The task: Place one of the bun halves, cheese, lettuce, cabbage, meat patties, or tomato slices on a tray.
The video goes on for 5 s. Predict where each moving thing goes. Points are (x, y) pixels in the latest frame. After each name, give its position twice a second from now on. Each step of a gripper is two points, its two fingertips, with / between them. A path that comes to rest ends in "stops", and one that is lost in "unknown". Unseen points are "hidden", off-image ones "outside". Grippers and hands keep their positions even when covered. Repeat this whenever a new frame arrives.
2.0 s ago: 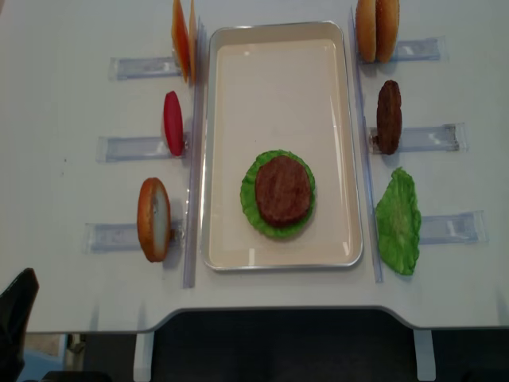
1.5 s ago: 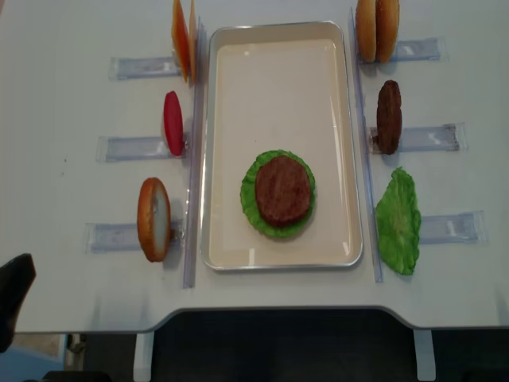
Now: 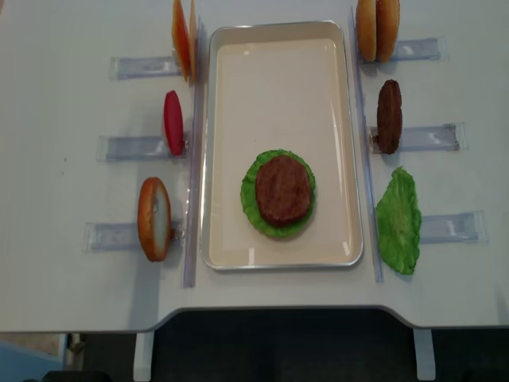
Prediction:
black robot gripper: outside outside outside outside outside outside outside outside (165, 6)/(206, 8) (175, 11)/(215, 11) (182, 19)/(220, 19)

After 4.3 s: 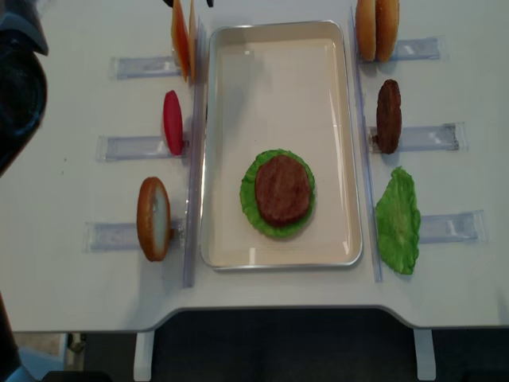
orange cheese slice: (192, 41) (192, 41) (192, 41) (192, 41) (195, 35) (200, 14) (205, 7) (209, 23) (223, 54) (270, 91) (310, 111)
black robot gripper: (172, 7)/(212, 7) (181, 17)/(220, 17) (183, 24)/(220, 24) (186, 36)/(214, 37) (190, 36)/(200, 37) outside outside (197, 12)/(207, 14) (210, 43)/(220, 46) (258, 84)/(267, 88) (297, 105)/(305, 108)

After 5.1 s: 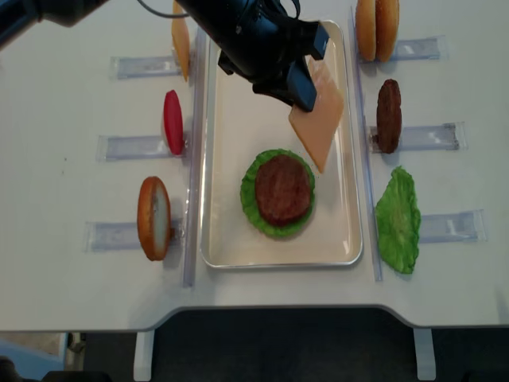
orange cheese slice: (317, 114) (315, 161) (304, 176) (297, 181) (296, 174) (297, 179) (294, 188) (288, 193) (284, 194) stops
black robot gripper: (303, 108)/(311, 111) (301, 153)/(308, 157) (291, 169)/(298, 174) (285, 176)/(292, 180) (283, 169)/(290, 174) (285, 174)/(292, 179) (277, 179)/(284, 184) (268, 182)/(275, 186) (260, 181)/(277, 186) (252, 180)/(283, 188) (239, 173)/(277, 183)

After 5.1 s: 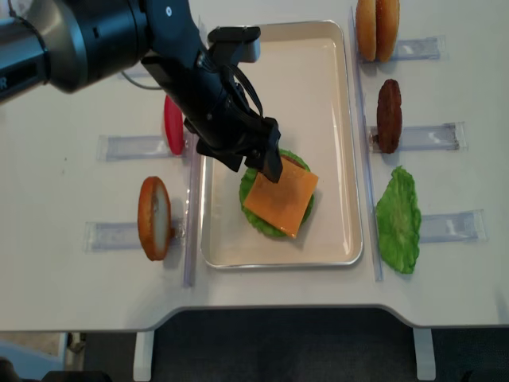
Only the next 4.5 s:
black robot gripper: (236, 171)/(276, 182) (198, 138)/(241, 157) (158, 112)/(205, 129) (97, 79)/(149, 83) (27, 71)/(78, 66) (24, 117)/(62, 114) (27, 170)/(50, 170) (36, 232)/(44, 231) (43, 276)/(50, 278) (37, 274)/(43, 275)

